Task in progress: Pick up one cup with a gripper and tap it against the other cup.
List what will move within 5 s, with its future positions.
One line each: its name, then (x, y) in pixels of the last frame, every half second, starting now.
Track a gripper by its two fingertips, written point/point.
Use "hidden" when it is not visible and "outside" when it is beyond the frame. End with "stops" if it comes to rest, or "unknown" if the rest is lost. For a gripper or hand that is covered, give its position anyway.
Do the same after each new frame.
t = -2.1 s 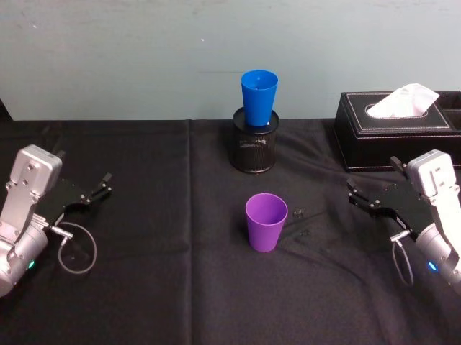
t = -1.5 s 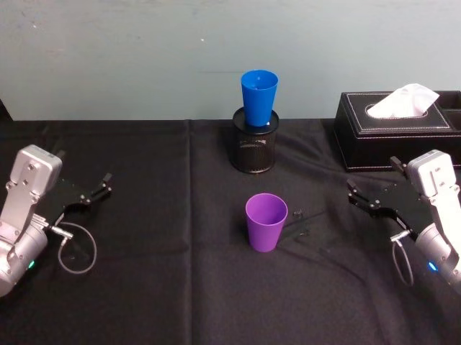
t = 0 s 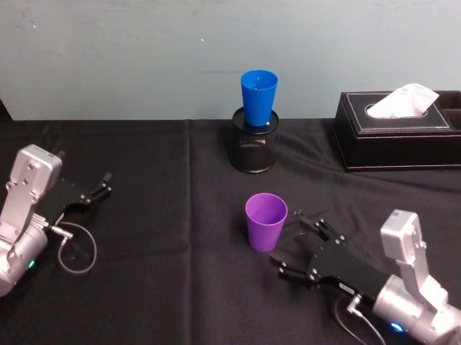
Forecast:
purple cup: (266, 221) (265, 220) (264, 219) (264, 219) (264, 219) (267, 213) (274, 186) (276, 177) (276, 174) stops
robot's right gripper: (271, 255)/(300, 221) (253, 235)/(283, 204) (248, 227)/(278, 199) (244, 222)/(275, 196) (246, 221)/(272, 198) (249, 216)/(272, 197) (256, 185)/(280, 165) (258, 172)/(281, 152) stops

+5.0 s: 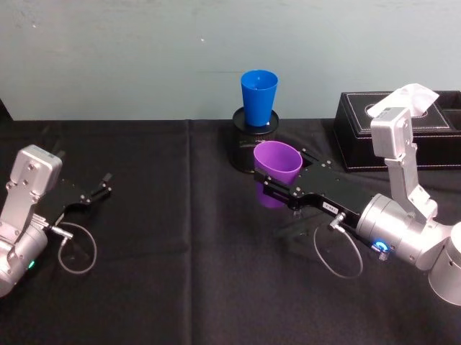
purple cup: (277, 173) (277, 173) (278, 165) (267, 144) (260, 127) (261, 115) (260, 107) stops
robot's right gripper: (258, 172)/(281, 152) (258, 172)/(281, 152) (259, 172)/(283, 152) (247, 138)/(270, 121) (240, 120)/(264, 105) (245, 110)/(269, 97) (244, 99)/(268, 88) stops

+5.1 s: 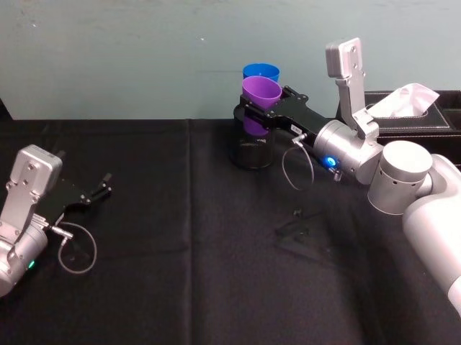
purple cup: (259, 105) (259, 105) (259, 105) (259, 105) (257, 108) (255, 126) (259, 159) (264, 192) (266, 205) (267, 209) (267, 210)
robot's right gripper: (244, 99)/(268, 88) (244, 99)/(268, 88) (244, 99)/(268, 88) (244, 99)/(268, 88) (244, 99)/(268, 88) (236, 119)/(260, 105) (241, 162)/(265, 144) (247, 192)/(271, 174) (249, 204)/(273, 186) (250, 208)/(273, 191) (249, 208)/(273, 190)

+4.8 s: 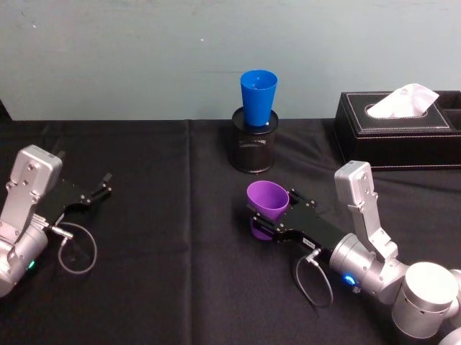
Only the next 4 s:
robot's right gripper: (250, 208)/(273, 190) (246, 211)/(277, 188) (244, 199)/(277, 174) (275, 153)/(315, 136) (308, 163)/(351, 152) stops

